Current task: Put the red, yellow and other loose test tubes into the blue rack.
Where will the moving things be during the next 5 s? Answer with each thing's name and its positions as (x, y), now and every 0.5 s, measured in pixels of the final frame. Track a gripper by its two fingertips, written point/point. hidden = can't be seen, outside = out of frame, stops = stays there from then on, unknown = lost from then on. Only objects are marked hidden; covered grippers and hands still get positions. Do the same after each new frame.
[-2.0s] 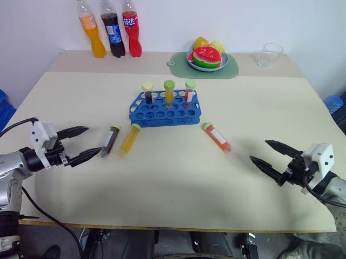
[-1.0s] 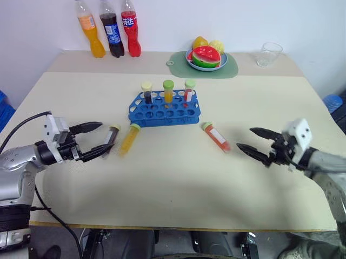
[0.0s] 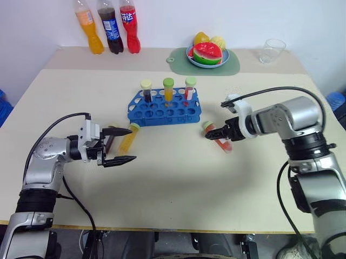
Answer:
red test tube with green cap: (217, 138) (215, 135) (203, 111) (187, 98) (184, 96) (187, 98) (190, 100) (190, 106) stops
left gripper: (133, 132)/(137, 157) (128, 132)/(135, 157) (122, 131)/(131, 154) (117, 118)/(132, 137) (113, 117)/(129, 135) (111, 116)/(127, 134) (108, 116)/(124, 133) (114, 116)/(127, 131) (125, 117)/(132, 126) (133, 119)/(136, 124) (135, 129)/(137, 136)
right gripper: (208, 133)/(205, 137) (211, 131)/(208, 135) (202, 103)/(195, 111) (190, 89)/(179, 94) (189, 88)/(178, 92) (193, 91)/(181, 94) (197, 94)/(184, 97) (202, 102)/(187, 113) (206, 115)/(196, 136) (208, 125)/(204, 154) (211, 124)/(205, 153)

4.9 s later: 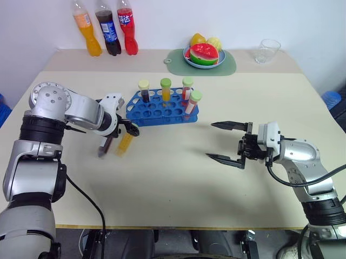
yellow test tube with green cap: (126, 140) (128, 139) (129, 135) (147, 87) (169, 99) (174, 103) (171, 106) stops
dark brown test tube with cream cap: (107, 141) (108, 140) (110, 140) (112, 139) (110, 138) (110, 138) (107, 138) (110, 139) (113, 135) (124, 119) (135, 102)
left gripper: (136, 128)/(138, 135) (130, 131)/(134, 138) (130, 129)/(135, 136) (143, 81)/(155, 86) (165, 96)/(176, 100) (168, 97)/(180, 102) (154, 87)/(172, 97) (124, 102)/(127, 107) (113, 124)/(117, 129) (122, 110)/(129, 115) (132, 96)/(141, 100)
right gripper: (211, 124)/(205, 154) (210, 122)/(204, 151) (210, 122)/(203, 151) (213, 120)/(206, 148) (224, 119)/(217, 147) (226, 118)/(218, 146) (223, 117)/(215, 144) (216, 119)/(207, 145) (214, 120)/(206, 146) (219, 119)/(210, 145) (223, 119)/(214, 144)

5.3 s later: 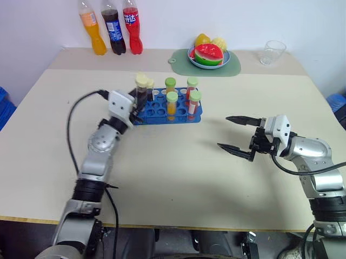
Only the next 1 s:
dark brown test tube with cream cap: (141, 92) (151, 103) (149, 106)
left gripper: (137, 88)/(149, 92) (142, 101)/(161, 105) (136, 106)/(157, 116)

